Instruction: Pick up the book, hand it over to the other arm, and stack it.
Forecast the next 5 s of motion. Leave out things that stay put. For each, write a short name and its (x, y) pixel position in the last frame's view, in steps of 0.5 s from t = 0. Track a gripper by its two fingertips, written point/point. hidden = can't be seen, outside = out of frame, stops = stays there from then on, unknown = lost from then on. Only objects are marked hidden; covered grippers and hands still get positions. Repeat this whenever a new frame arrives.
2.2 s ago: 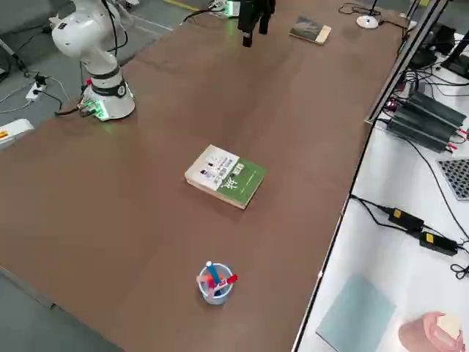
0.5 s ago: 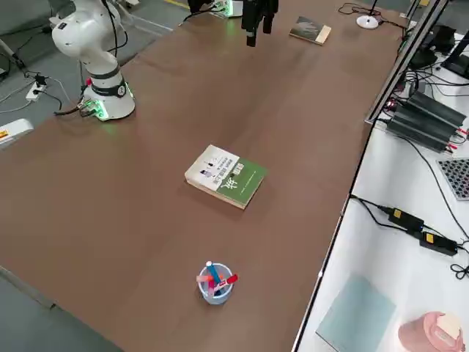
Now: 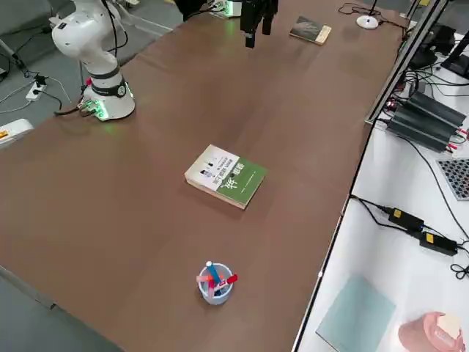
robot's left gripper: outside (321, 0)/outside outside outside (317, 2)/(322, 3) (314, 4)/(319, 6) (313, 8)/(317, 12) (314, 9)/(318, 13) (316, 11)/(319, 15) (316, 13)/(319, 18) (317, 14)/(320, 19)

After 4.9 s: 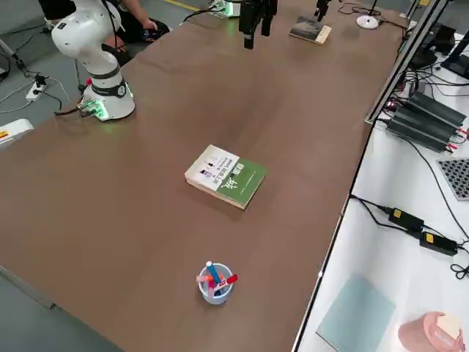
robot's left gripper: (317, 14)/(320, 19) (318, 15)/(320, 20) (319, 15)/(321, 21) (321, 16)/(323, 22) (321, 17)/(323, 23) (321, 17)/(323, 24) (320, 19)/(322, 25) (320, 20)/(322, 26) stops

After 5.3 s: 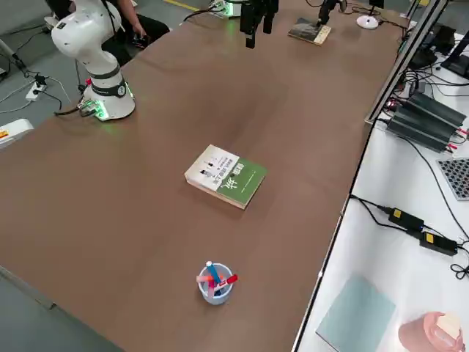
dark book with cream band: (309, 32) (309, 32) (309, 32) (310, 30) (313, 27) (320, 20) (321, 14) (321, 9) (320, 5) (312, 9) (305, 12)
robot's left gripper: (320, 24)/(321, 27) (321, 25)/(321, 25) (321, 25)/(321, 25) (321, 23)/(321, 23) (326, 17)/(326, 17) (333, 8)/(333, 8) outside outside outside outside outside
robot's right gripper: (251, 46)/(267, 33) (251, 47)/(266, 33) (250, 47)/(266, 33) (250, 47)/(266, 33) (250, 47)/(266, 33) (250, 47)/(266, 33) (251, 45)/(267, 29) (253, 42)/(268, 25) (252, 40)/(268, 23) (254, 37)/(271, 15) (253, 41)/(270, 16)

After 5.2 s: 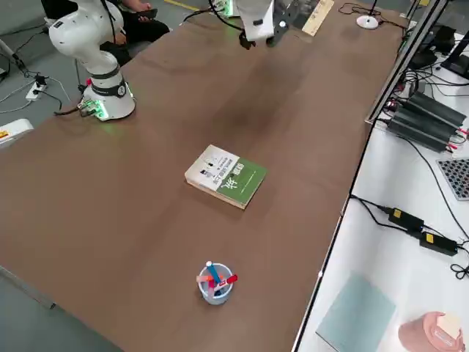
dark book with cream band: (302, 14) (296, 18) (290, 23) (287, 24) (283, 24) (281, 25) (280, 27) (280, 28) (280, 30) stops
robot's left gripper: outside outside (310, 4)/(310, 4) (310, 6)/(310, 6) (305, 8)/(305, 8) (302, 9)/(302, 9) (300, 12)/(300, 13) (300, 13)/(300, 13) (301, 13)/(301, 13) stops
robot's right gripper: (253, 43)/(270, 17) (256, 51)/(270, 24) (253, 60)/(265, 35) (254, 58)/(266, 35) (257, 59)/(269, 38) (261, 58)/(269, 36) (262, 58)/(268, 37) (263, 59)/(269, 37) (265, 62)/(270, 41) (268, 58)/(274, 37) (270, 52)/(276, 33)

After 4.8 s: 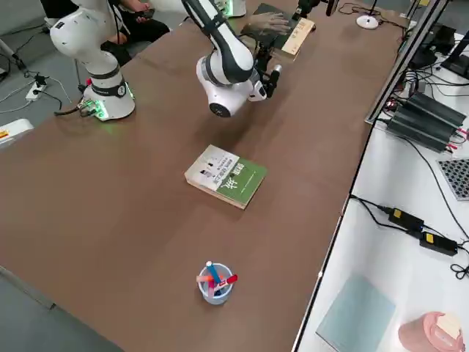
dark book with cream band: (278, 32) (278, 32) (278, 33) (277, 34) (274, 38) (257, 56) (240, 74) (234, 91) (229, 108) (224, 125) (220, 140)
robot's left gripper: (299, 16)/(299, 16) (299, 16)/(299, 16) (300, 17)/(300, 17) (300, 14)/(299, 19) (304, 6)/(302, 20) (310, 2)/(307, 21) (326, 10)/(327, 26) (329, 20)/(334, 30) (338, 16)/(345, 23) (343, 17)/(351, 19) (340, 7)/(350, 5)
robot's right gripper: (270, 54)/(276, 34) (272, 48)/(276, 34) (274, 43)/(275, 39) (273, 42)/(275, 38) (271, 46)/(272, 43) (253, 65)/(254, 61) (235, 81)/(236, 77) (229, 101)/(230, 97) (222, 121)/(223, 117) (220, 130)/(221, 126) (215, 141)/(216, 137)

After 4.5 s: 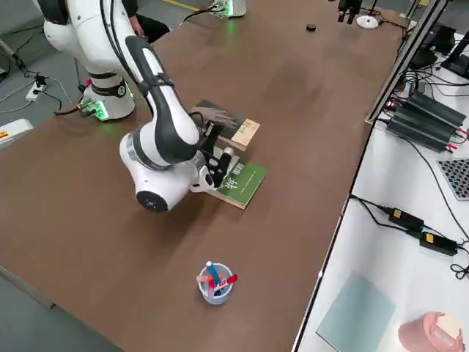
dark book with cream band: (224, 125) (220, 140) (218, 151) (220, 159) (222, 166) (224, 169) (226, 171) (228, 174) (230, 174) stops
robot's left gripper: (343, 17)/(351, 19) (340, 7)/(350, 5) outside outside outside outside outside outside stops
robot's right gripper: (220, 130)/(221, 126) (215, 141)/(216, 137) (215, 158)/(216, 154) (216, 164)/(217, 161) (217, 169)/(218, 165) (218, 172)/(219, 169) (220, 173)/(221, 169) (222, 177)/(223, 173) (225, 178)/(227, 175) stops

